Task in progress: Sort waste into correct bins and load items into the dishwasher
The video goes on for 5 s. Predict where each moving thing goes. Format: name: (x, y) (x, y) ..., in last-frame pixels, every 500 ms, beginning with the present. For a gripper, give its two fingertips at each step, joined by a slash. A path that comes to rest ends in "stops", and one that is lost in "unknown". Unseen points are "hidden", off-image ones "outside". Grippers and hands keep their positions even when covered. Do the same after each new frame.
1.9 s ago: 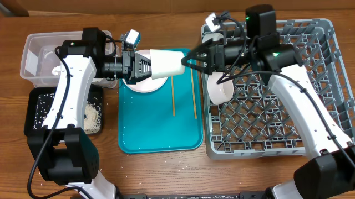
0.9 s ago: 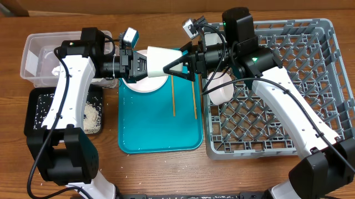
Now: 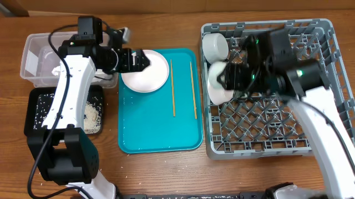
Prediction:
white cup: (223, 75) (228, 112) (227, 135) (225, 140) stops
pink plate: (145, 71) (145, 71) (145, 71) (145, 71) (145, 71) (145, 71) (143, 74) (139, 78) (159, 46) (234, 25) (249, 31)
robot's left gripper: (129, 66)/(150, 62) (101, 66)/(127, 62) (101, 66)/(127, 62) (97, 66)/(124, 62) (89, 59)/(119, 57) (89, 46)/(119, 44) (38, 43)/(77, 36) (20, 53)/(63, 44) stops
robot's right gripper: (219, 79)/(236, 80) (232, 115)/(252, 117) (221, 133)/(239, 135) (214, 122)/(236, 125) (174, 72)/(194, 73) (157, 72)/(173, 74) (157, 82)/(168, 83) (161, 86)/(161, 86) (193, 43)/(193, 43) (276, 13)/(276, 13) (284, 20)/(284, 20)

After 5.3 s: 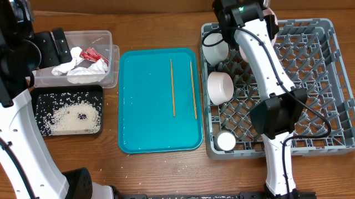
pink plate: (258, 35) (248, 45) stops
wooden chopstick: (172, 88) (172, 88) (172, 88) (172, 88) (172, 88) (172, 88) (174, 79) (190, 60) (226, 66) (244, 102) (242, 108)
robot's right gripper: (277, 31)/(277, 31) (249, 42)/(274, 37) (191, 39)/(215, 36) (161, 85)/(176, 83) (169, 90)/(179, 89) (172, 89)/(175, 89) (174, 86)/(175, 86) (181, 57)/(182, 57) (244, 73)/(245, 73) (255, 97)/(256, 97) (250, 101)/(259, 100)

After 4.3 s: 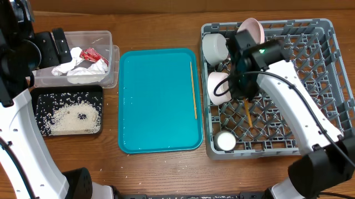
wooden chopstick: (245, 99) (243, 106) (241, 112) stops
wooden chopstick: (193, 90) (193, 90) (193, 90) (193, 90) (193, 90) (188, 91) (180, 92) (203, 72) (226, 51) (249, 92) (252, 106)
robot's right gripper: (245, 95)/(246, 94) (255, 98)/(256, 98) (238, 89)/(251, 87) (167, 90)/(183, 82) (181, 97)/(195, 90) (180, 101)/(193, 94) (185, 102)/(186, 101) (179, 76)/(179, 76) (217, 57)/(217, 57) (252, 103)/(252, 103) (254, 113)/(255, 113)

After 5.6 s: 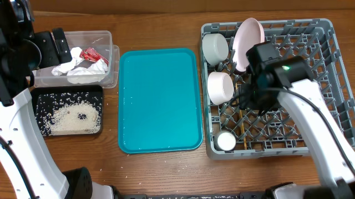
robot's left gripper: (19, 53)/(62, 44) (19, 53)/(62, 44) (19, 53)/(62, 44) (19, 53)/(62, 44) (19, 53)/(62, 44) (19, 53)/(62, 44) (19, 53)/(62, 44) (14, 31)/(59, 25) (41, 34)/(86, 34) (78, 99)/(112, 98) (87, 116)/(118, 114)
robot's right gripper: (241, 104)/(259, 104) (236, 106)/(269, 101) (272, 98)/(308, 97) (258, 109)/(287, 106) (254, 112)/(283, 109) stops

